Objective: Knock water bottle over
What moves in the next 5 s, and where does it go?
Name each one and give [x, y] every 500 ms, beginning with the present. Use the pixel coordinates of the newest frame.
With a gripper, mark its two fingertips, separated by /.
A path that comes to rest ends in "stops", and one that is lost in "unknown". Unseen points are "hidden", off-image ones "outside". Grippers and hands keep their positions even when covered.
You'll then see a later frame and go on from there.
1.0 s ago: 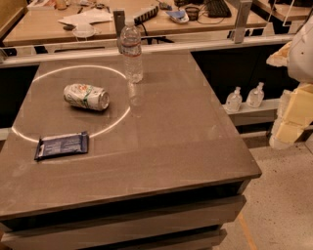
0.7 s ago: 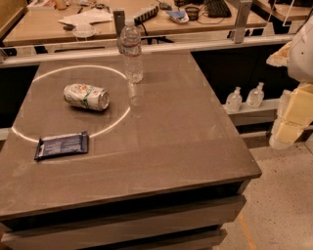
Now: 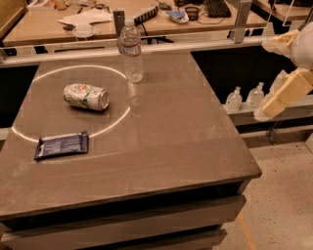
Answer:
clear plastic water bottle: [132, 52] [132, 52] [132, 52] [132, 52] [132, 52] [132, 52] [132, 52] [132, 52] [132, 52] [133, 50] [138, 49]
robot gripper with yellow fingers: [259, 116]/[264, 44] [231, 102]/[249, 40] [219, 93]/[240, 38] [200, 88]/[228, 37] [171, 80]/[205, 37] [151, 82]/[185, 46] [137, 79]/[171, 47] [128, 72]/[158, 44] [121, 62]/[143, 40] [125, 57]/[139, 42] [132, 58]/[140, 40]

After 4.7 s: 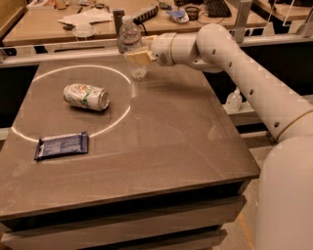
clear plastic water bottle: [134, 49] [140, 48] [147, 55] [155, 65] [151, 75] [141, 85] [137, 95] [136, 99] [134, 101] [135, 104] [139, 106]
robot gripper with yellow fingers: [126, 56]/[138, 42] [136, 59]/[142, 39] [147, 67]/[146, 45] [158, 78]/[150, 54] [157, 86]/[144, 64] [150, 95]/[132, 75] [147, 104]/[126, 86] [146, 108]/[123, 93] [147, 108]/[118, 90] [154, 107]/[108, 82] [163, 113]/[116, 65]

